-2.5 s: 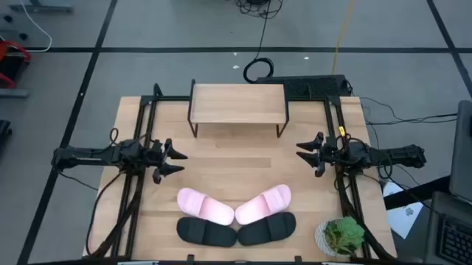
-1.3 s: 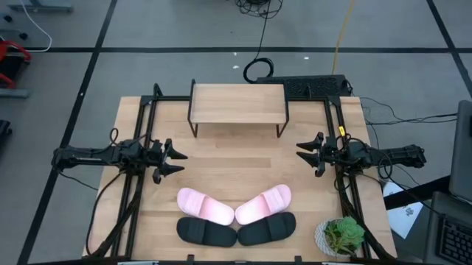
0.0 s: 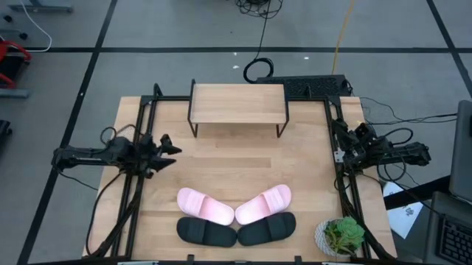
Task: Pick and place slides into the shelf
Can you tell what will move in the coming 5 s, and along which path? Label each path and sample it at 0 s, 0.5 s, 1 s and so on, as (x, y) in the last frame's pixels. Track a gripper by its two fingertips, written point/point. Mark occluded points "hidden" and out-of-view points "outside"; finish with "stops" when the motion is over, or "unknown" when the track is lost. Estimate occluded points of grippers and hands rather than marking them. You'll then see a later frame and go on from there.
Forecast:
robot's left gripper: (181, 152)/(175, 162) (162, 142)/(152, 152) (163, 143)/(151, 151) (162, 137)/(151, 145) (188, 171)/(183, 179) (189, 192)/(184, 200) (184, 199)/(182, 208) (183, 201)/(188, 210) (188, 202)/(194, 208) (202, 206)/(206, 212) (206, 198)/(212, 207)
robot's right gripper: (332, 130)/(328, 124) (330, 132)/(325, 124) (327, 136)/(322, 127) (317, 145)/(310, 134) (270, 173)/(264, 161) (237, 194)/(233, 183) (233, 201)/(230, 190) (232, 202)/(229, 190) (233, 199)/(231, 188) (233, 190)/(231, 180) (234, 163)/(236, 153)

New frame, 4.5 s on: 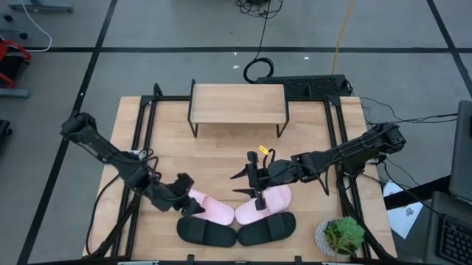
robot's left gripper: (202, 206)/(206, 212) (206, 198)/(212, 207) (205, 207)/(213, 215) (207, 203)/(216, 211) (204, 210)/(214, 215) (199, 205)/(210, 209) (198, 203)/(208, 208) (194, 202)/(204, 206) (190, 199)/(201, 204) stops
robot's right gripper: (233, 190)/(231, 180) (234, 163)/(236, 153) (256, 126)/(262, 117) (266, 119)/(273, 109) (266, 123)/(272, 114) stops

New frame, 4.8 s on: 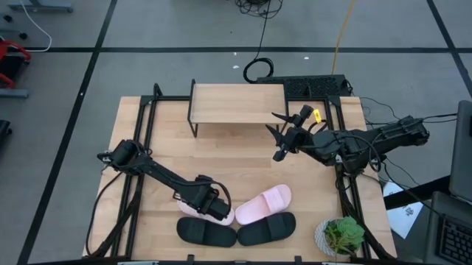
pink slide sandal: (206, 206) (206, 206) (206, 208) (204, 202) (217, 170) (224, 134) (216, 94) (217, 96) (212, 96) (208, 96) (207, 97)
robot's left gripper: (193, 197)/(204, 202) (192, 200)/(202, 204) (197, 202)/(199, 203) (199, 191)/(199, 191) (215, 172)/(215, 172) (219, 113)/(219, 113) (217, 77)/(217, 77) (215, 82)/(215, 82) (209, 83)/(209, 83) stops
robot's right gripper: (266, 124)/(272, 114) (266, 124)/(272, 114) (264, 123)/(269, 113) (264, 121)/(270, 111) (264, 121)/(270, 111) (265, 113)/(272, 103) (270, 102)/(278, 94) (275, 94)/(284, 86) (278, 86)/(287, 79) stops

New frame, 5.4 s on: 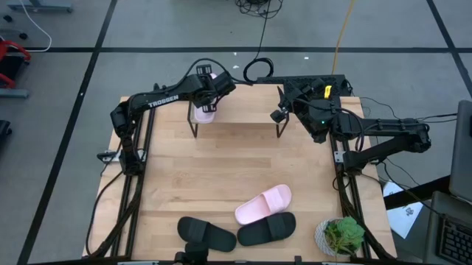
robot's left gripper: (208, 85)/(208, 85) (206, 86)/(206, 86) (202, 85)/(202, 86) (201, 86)/(201, 87) (199, 87)/(200, 88) (199, 88)/(199, 91) (200, 86)/(200, 95) (201, 87)/(201, 97) (208, 126)/(208, 137) (237, 165)/(233, 174) (264, 194)/(259, 202)
robot's right gripper: (278, 86)/(287, 79) (278, 86)/(287, 79) (278, 86)/(287, 79) (278, 86)/(287, 79) (278, 86)/(287, 79) (278, 86)/(287, 79) (278, 86)/(287, 79) (278, 86)/(287, 79) (284, 77)/(293, 71) (293, 64)/(303, 60) (295, 62)/(306, 58)

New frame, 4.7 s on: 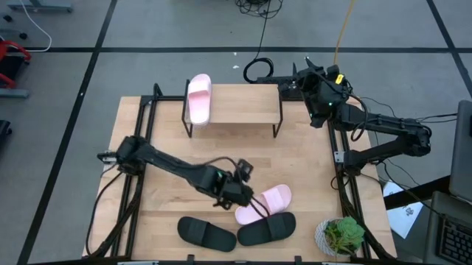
pink slide sandal: (263, 205) (263, 205) (263, 205) (263, 205) (263, 205) (263, 205) (263, 204) (262, 202) (254, 174) (242, 126) (237, 99)
robot's left gripper: (250, 178)/(245, 187) (267, 198)/(262, 207) (269, 197)/(264, 205) (269, 194)/(264, 202) (272, 198)/(268, 203) (265, 196)/(261, 201) (269, 198)/(265, 203) (269, 196)/(268, 197) (259, 167)/(258, 167) (237, 112)/(237, 112) (233, 86)/(233, 86)
robot's right gripper: (294, 63)/(305, 59) (296, 61)/(307, 57) (297, 59)/(308, 55) (297, 58)/(308, 55) (297, 58)/(308, 55) (297, 58)/(308, 55) (297, 58)/(308, 55) (295, 59)/(306, 55) (297, 56)/(308, 53) (305, 47)/(316, 46) (305, 47)/(317, 45)

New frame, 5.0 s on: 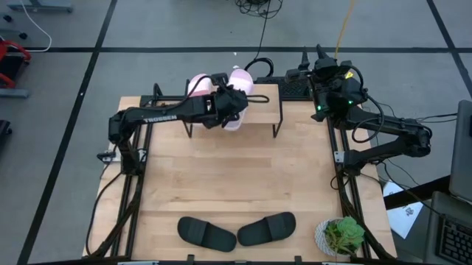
pink slide sandal: (237, 99) (229, 99) (223, 100) stops
robot's left gripper: (233, 86)/(233, 86) (225, 88)/(225, 88) (220, 88)/(220, 88) (216, 90)/(216, 90) (216, 90)/(216, 90) (215, 89)/(215, 90) (215, 88)/(215, 91) (214, 86)/(217, 94) (216, 88)/(218, 96) (216, 113)/(218, 121) (232, 179)/(229, 188)

